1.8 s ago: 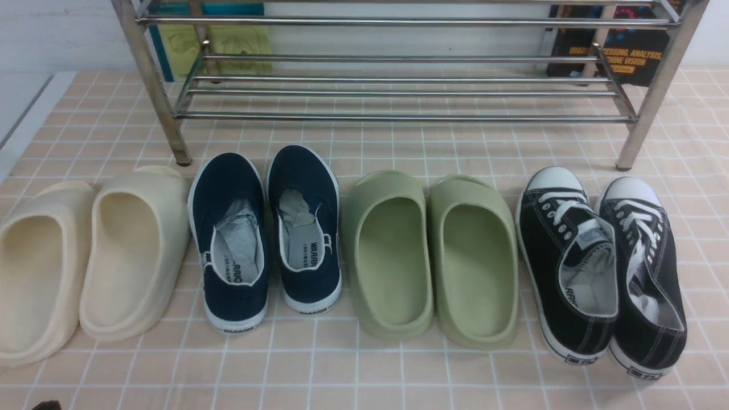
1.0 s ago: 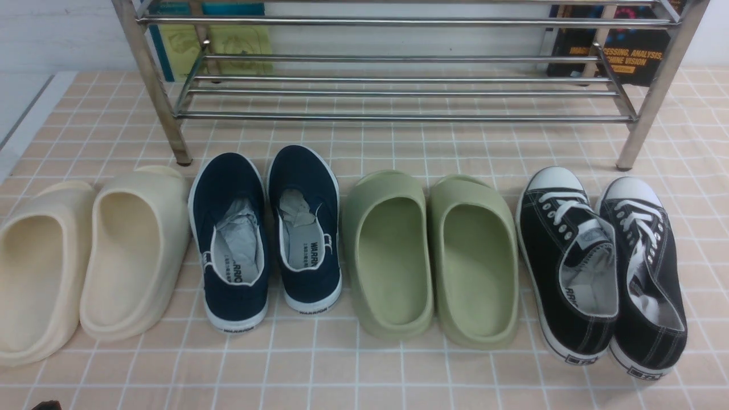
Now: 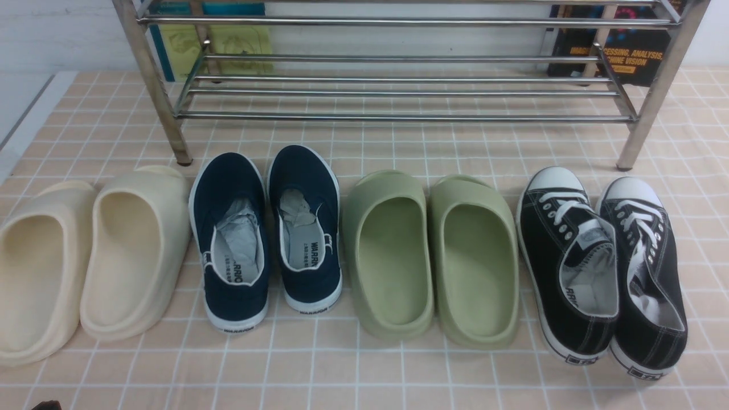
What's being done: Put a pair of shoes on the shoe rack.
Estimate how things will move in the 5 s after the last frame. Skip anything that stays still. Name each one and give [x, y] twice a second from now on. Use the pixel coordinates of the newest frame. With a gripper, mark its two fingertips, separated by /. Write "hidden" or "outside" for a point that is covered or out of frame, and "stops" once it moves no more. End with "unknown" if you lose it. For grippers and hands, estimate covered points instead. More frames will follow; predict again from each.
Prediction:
black lace-up sneaker: [568, 264] [568, 264] [568, 264] [568, 264] [571, 261] [562, 190] [527, 113] [505, 91] stops
black lace-up sneaker: [641, 277] [641, 277] [641, 277] [641, 277] [641, 277] [641, 277] [641, 277] [641, 277] [641, 277] [641, 265] [637, 208]
robot's right gripper: outside outside outside [568, 242]/[594, 235] [558, 287]/[562, 286] [557, 204]/[559, 203] [514, 98]/[516, 98] [485, 87]/[498, 83] [567, 38]/[615, 26] [610, 297]/[653, 295] [649, 285]/[651, 285]

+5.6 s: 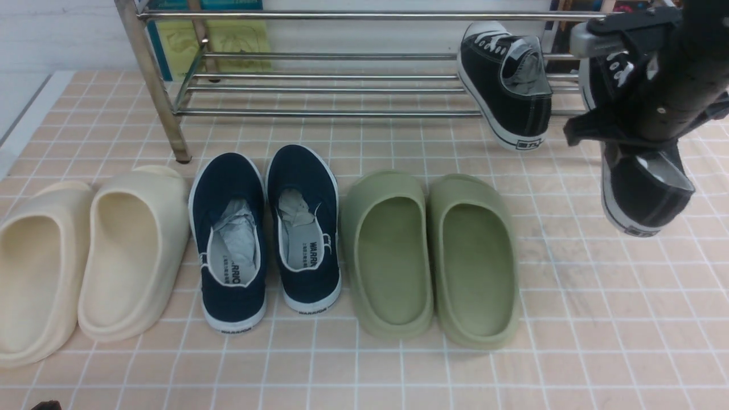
black lace-up sneaker: [633, 139] [610, 139] [601, 131] [598, 116] [595, 100] [592, 83] [579, 76] [575, 77] [576, 83] stops
robot's right gripper: [613, 154]/[615, 154] [556, 160]/[558, 159] [557, 153]/[559, 153] [611, 140]/[613, 140] [582, 100]/[584, 100] [577, 90]/[579, 89] [556, 92]/[569, 88] [562, 85]/[584, 81] [562, 104]/[580, 100] [559, 96]/[573, 94] outside

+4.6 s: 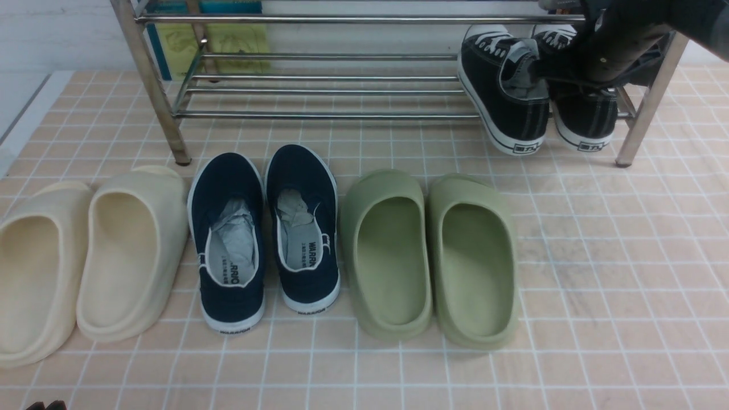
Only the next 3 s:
robot's right gripper: [550, 93]/[578, 89] outside outside outside outside outside outside

